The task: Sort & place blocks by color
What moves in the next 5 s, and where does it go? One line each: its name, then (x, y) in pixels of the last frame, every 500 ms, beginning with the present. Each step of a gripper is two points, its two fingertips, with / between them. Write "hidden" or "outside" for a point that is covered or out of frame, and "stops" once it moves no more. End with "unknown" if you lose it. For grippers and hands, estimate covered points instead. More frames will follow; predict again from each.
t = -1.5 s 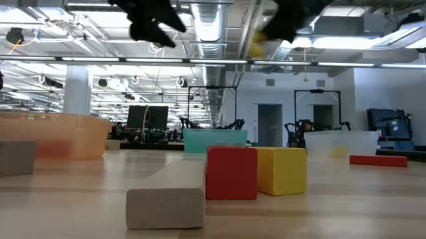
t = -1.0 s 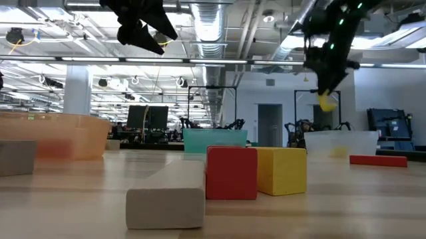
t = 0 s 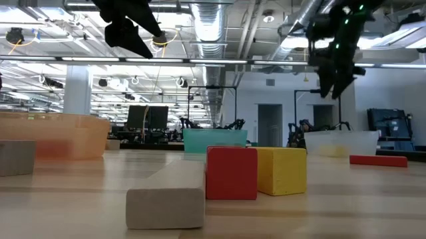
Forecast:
long flat red block: (378, 161) (378, 161) (378, 161) (378, 161) (378, 161) (386, 160) (334, 106) (267, 39) (247, 65) (234, 92) (232, 100)
robot's left gripper: (151, 57)/(158, 37) (93, 69)/(42, 23) (67, 86)/outside (122, 85)/(85, 67) (130, 89)/(95, 72) (131, 91)/(99, 75) (126, 93)/(97, 76) (153, 49)/(160, 10) (183, 58)/(196, 14) (214, 102)/(235, 60) (212, 111)/(230, 81)
robot's right gripper: (323, 97)/(335, 98) (323, 69)/(334, 75) (323, 69)/(332, 75) (393, 77)/(405, 80) (368, 139)/(380, 140) (371, 164)/(377, 162) (370, 159)/(372, 159) (260, 36)/(260, 41) (237, 51)/(238, 55) (224, 87)/(225, 90) (222, 94)/(223, 97)

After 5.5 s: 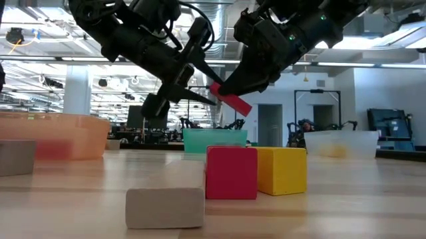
long flat red block: (231, 99) (231, 100) (168, 94) (75, 80) (64, 110) (59, 145) stops
robot's left gripper: (216, 105)/(225, 91) (221, 97)/(223, 94) (152, 87)/(154, 85) (64, 76)/(67, 74) (60, 95)/(67, 92) (53, 91)/(73, 81) (89, 79)/(103, 68) (80, 112)/(80, 112) (56, 104)/(56, 104) (154, 50)/(154, 50) (155, 76)/(153, 72)
robot's right gripper: (221, 93)/(222, 95) (222, 93)/(222, 96) (239, 76)/(240, 86) (236, 79)/(238, 88) (236, 81)/(238, 90) (236, 81)/(238, 90) (236, 79)/(239, 90) (237, 79)/(240, 91) (237, 81)/(240, 92) (323, 72)/(319, 101) outside

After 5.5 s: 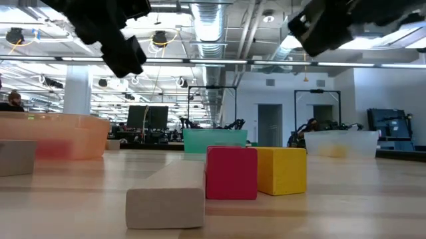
yellow cube block: (278, 171) (278, 171) (278, 171) (274, 169) (284, 100) (304, 92) (325, 104) (338, 123) (338, 150) stops
robot's left gripper: (138, 72)/(125, 53) (116, 80)/(96, 58) (113, 81)/(94, 58) (109, 85)/(90, 63) (108, 87)/(88, 66) (120, 78)/(110, 57) (185, 60)/(192, 45) (189, 57)/(198, 42) (188, 62)/(193, 48) (172, 73)/(161, 62) (119, 104)/(89, 85)
robot's right gripper: (354, 23)/(310, 51) (327, 58)/(266, 85) (294, 146)/(251, 144) (286, 197)/(252, 184) (278, 102)/(269, 104) (313, 95)/(314, 96) (327, 103)/(333, 103) (331, 119)/(336, 117) (327, 120)/(339, 116) (308, 104)/(322, 111) (364, 85)/(372, 98)

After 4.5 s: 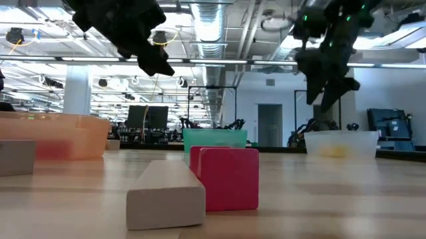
plain wooden cube block: (15, 158) (15, 158) (15, 158) (15, 158) (63, 102) (195, 64) (208, 118) hidden hidden hidden hidden
robot's left gripper: (172, 73)/(161, 62) (119, 104)/(89, 85) (37, 114)/outside (20, 175)/outside (77, 112)/(72, 111) (204, 65)/(206, 63) (214, 120)/(216, 119) (213, 122)/(222, 120) (192, 107)/(201, 106) (143, 100)/(151, 100) (99, 120)/(110, 123)
robot's right gripper: (308, 104)/(322, 111) (364, 85)/(372, 98) (404, 78)/(398, 92) (404, 78)/(398, 92) (399, 78)/(397, 92) (364, 65)/(373, 86) (348, 69)/(365, 96) (370, 71)/(386, 98) (372, 72)/(386, 98) (379, 77)/(393, 101) (353, 85)/(364, 105)

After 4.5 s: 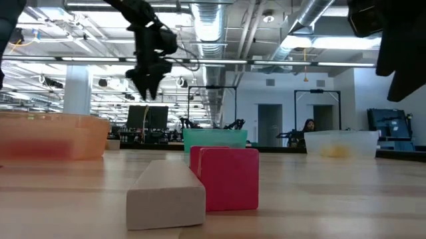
yellow cylinder block: hidden hidden hidden hidden hidden hidden (120, 141) (146, 119) (238, 85) (305, 95) (306, 87)
robot's left gripper: (143, 100)/(151, 100) (99, 120)/(110, 123) (93, 130)/(110, 132) (89, 141)/(107, 144) (91, 143)/(100, 145) (98, 148)/(108, 149) (109, 151)/(117, 151) (138, 126)/(144, 125) (241, 77)/(244, 70) (315, 97)/(318, 90) (323, 105)/(326, 98)
robot's right gripper: (379, 77)/(393, 101) (353, 85)/(364, 105) (347, 85)/(359, 105) (363, 82)/(373, 104) (380, 85)/(390, 106) (375, 86)/(385, 106) (376, 87)/(384, 106) (382, 83)/(389, 103) outside/(387, 40) outside/(388, 20) (348, 1)/(356, 35)

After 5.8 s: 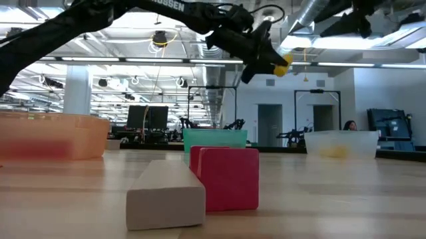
yellow cylinder block: (283, 65) (300, 48) (313, 45) (319, 62) (329, 101) (333, 127) (344, 149) stops
robot's left gripper: (283, 68)/(286, 63) (301, 49)/(304, 43) (314, 37)/(317, 30) (311, 44)/(316, 34) (232, 68)/(243, 64) (191, 59)/(203, 54) (184, 66)/(196, 56) (191, 59)/(201, 50) (197, 54)/(205, 44) stops
robot's right gripper: (312, 21)/(319, 35) (309, 28)/(308, 43) (304, 25)/(302, 43) (302, 29)/(301, 37) (318, 92)/(323, 94) (321, 123)/(327, 123) (312, 121)/(332, 121) (309, 78)/(325, 87) (388, 66)/(419, 80) outside outside

